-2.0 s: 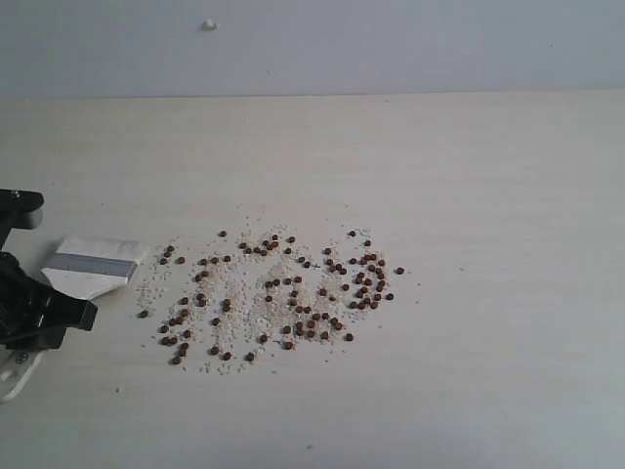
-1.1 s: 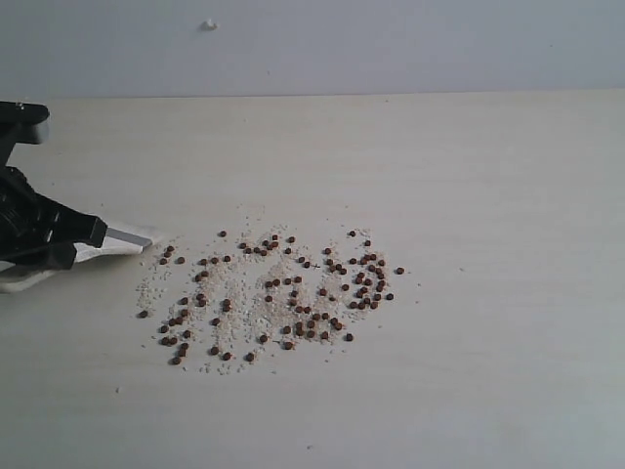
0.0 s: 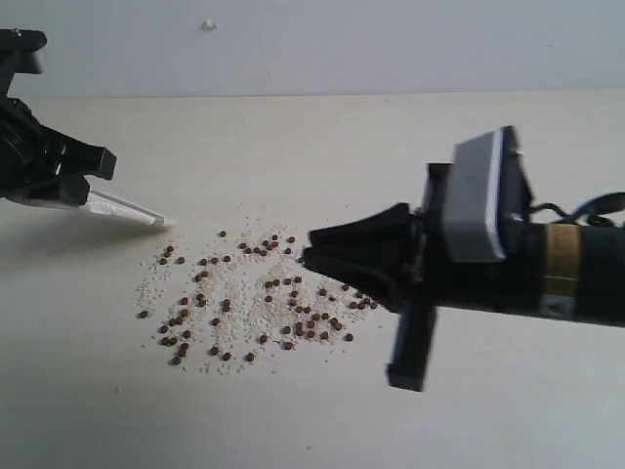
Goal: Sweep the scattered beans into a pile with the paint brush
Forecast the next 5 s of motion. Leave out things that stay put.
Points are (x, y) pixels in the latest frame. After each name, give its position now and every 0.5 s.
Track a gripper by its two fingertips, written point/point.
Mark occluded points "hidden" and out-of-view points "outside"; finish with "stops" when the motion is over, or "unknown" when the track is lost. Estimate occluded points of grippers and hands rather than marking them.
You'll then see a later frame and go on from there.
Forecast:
white paint brush: (83, 203) (86, 201) (90, 198) (99, 199) (107, 203) (123, 188) (180, 93) (243, 79) (254, 83) (199, 109) (177, 121)
robot's left gripper: (6, 189)/(40, 188) (8, 183)/(42, 182) (9, 183)/(43, 182) (15, 180)/(49, 178) (19, 160)/(51, 159) outside/(65, 10) outside outside outside outside outside
robot's right gripper: (297, 260)/(302, 245) (140, 261)/(165, 206) (117, 247)/(143, 193) (78, 231)/(102, 185) (77, 207)/(90, 189) (87, 187)/(94, 179) (142, 74)/(149, 73) (243, 49)/(247, 48) (228, 58)/(232, 57) (158, 89)/(162, 87) (130, 104)/(134, 101)

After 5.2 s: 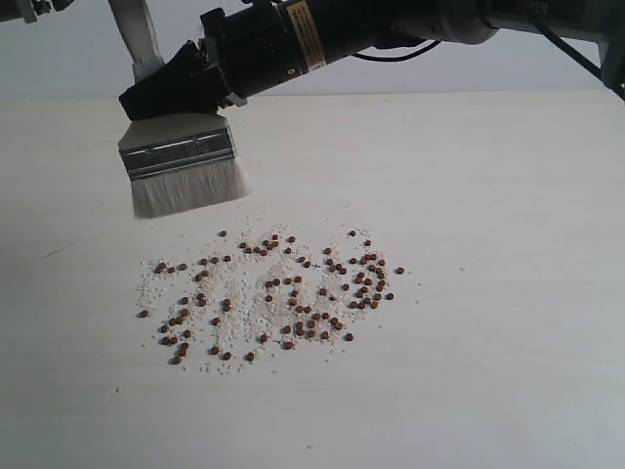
white paint brush: (168, 125) (173, 120) (178, 115) (183, 109) (282, 94) (380, 78) (408, 80) (409, 125) (471, 127) (455, 123) (438, 119)
robot's right gripper: (125, 106)/(129, 103) (115, 105)/(131, 93) (89, 32)/(101, 28) (130, 36)/(136, 33) outside outside outside (337, 60)/(347, 48) (451, 44)/(464, 35) (448, 7)/outside (410, 56)/(418, 49)

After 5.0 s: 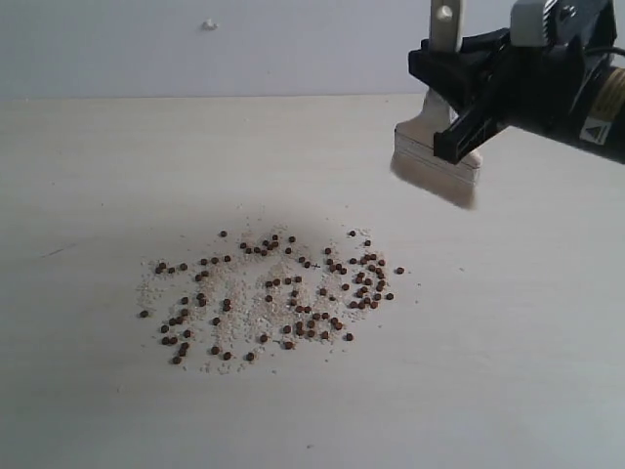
white paint brush: (438, 119) (459, 147) (412, 210) (398, 202) (384, 194) (365, 187) (326, 185) (287, 183) (247, 190) (219, 197) (193, 176)
brown beans and white grains: (270, 296) (270, 296) (270, 296) (266, 297) (261, 299) (258, 300) (257, 301) (257, 301) (257, 303) stops
robot's right gripper: (410, 56)/(418, 49) (411, 90)/(422, 82) (364, 158)/(373, 152) (323, 163)/(332, 158) (329, 70)/(339, 66) (314, 138)/(322, 132) (261, 137)/(269, 133) (252, 58)/(260, 50) (193, 159)/(197, 151) (164, 190)/(168, 181) (146, 87)/(151, 77)

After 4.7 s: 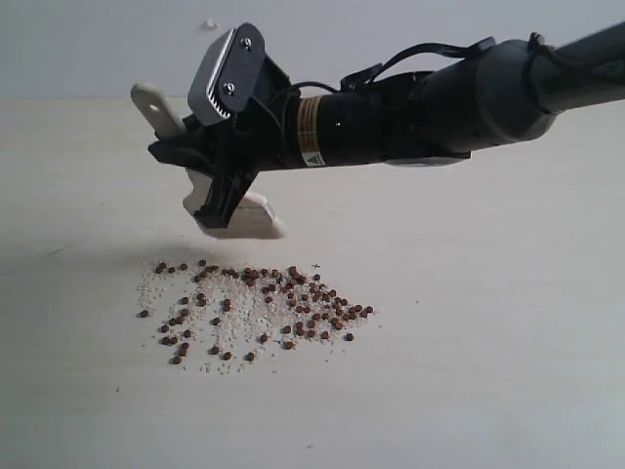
white paint brush: (215, 184) (179, 170) (149, 169) (146, 216) (150, 236) (128, 180) (100, 197) (115, 260) (146, 266) (183, 249) (188, 258)
brown beans and white grains: (256, 308) (256, 308) (256, 308) (256, 308) (257, 310) (258, 312) (258, 312) (258, 312) (260, 312) (269, 312) hidden
robot's right gripper: (154, 149)/(159, 140) (131, 63)/(136, 52) (89, 147)/(89, 136) (89, 195)/(88, 185) (94, 217)/(93, 209) (70, 155)/(69, 146) (57, 120)/(68, 119) (86, 177)/(99, 175) (131, 186)/(143, 184) (179, 170)/(190, 169) (140, 159)/(152, 157)

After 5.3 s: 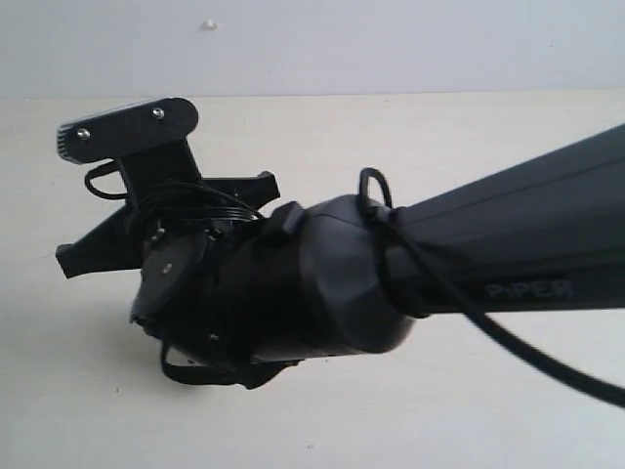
white paint brush: (186, 269) (172, 258) (154, 274) (159, 331) (209, 300) (180, 310) (153, 307) (134, 253) (146, 228) (252, 303) (247, 317)
brown beans and white grains: hidden hidden (274, 313) (278, 311) (284, 309) stops
robot's right gripper: (151, 200)/(164, 196) (151, 195)/(163, 191) (74, 199)/(89, 194) (104, 273)/(117, 267) (182, 210)/(193, 206) (98, 225)/(111, 220) (110, 228)/(121, 223) (133, 190)/(144, 185) outside (172, 249)/(174, 240) (179, 269)/(181, 261)

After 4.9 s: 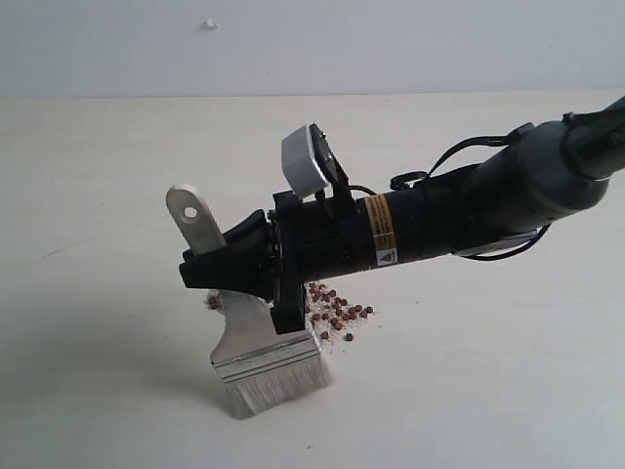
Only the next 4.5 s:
white paint brush: (252, 324) (238, 273) (254, 229) (315, 267) (317, 277) (321, 278) (326, 291) (333, 208) (340, 125) (421, 129)
brown beans and white grains: (288, 307) (288, 302) (288, 298) (288, 298) (288, 298) (288, 298) (288, 297) (286, 295) stops
robot's right gripper: (181, 275)/(184, 266) (177, 217)/(180, 211) (188, 175)/(190, 171) (243, 230)/(243, 223) (245, 238)/(245, 233) (260, 279)/(261, 273) (246, 267)/(244, 259) (234, 235)/(233, 228) (215, 88)/(219, 83) (360, 62)/(371, 55)

